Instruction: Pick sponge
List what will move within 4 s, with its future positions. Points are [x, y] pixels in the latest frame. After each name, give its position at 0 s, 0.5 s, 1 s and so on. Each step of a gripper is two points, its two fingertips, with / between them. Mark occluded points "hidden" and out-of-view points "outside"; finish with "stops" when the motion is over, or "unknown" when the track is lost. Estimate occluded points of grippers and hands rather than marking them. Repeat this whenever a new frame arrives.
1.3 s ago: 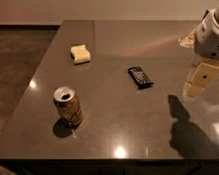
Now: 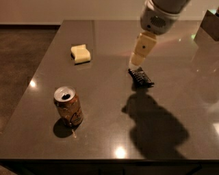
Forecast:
yellow sponge: [81, 54] [81, 54] [81, 54] [81, 54] [81, 54] [81, 54] [81, 54] [80, 51] [82, 45]
robot gripper: [133, 68]/[138, 38] [109, 58]/[119, 30] [90, 54]/[103, 27] [82, 58]/[96, 34] [78, 63]/[92, 40] [79, 66]/[91, 47] [80, 66]/[89, 51] [80, 60]/[86, 47] [82, 53]/[88, 41]

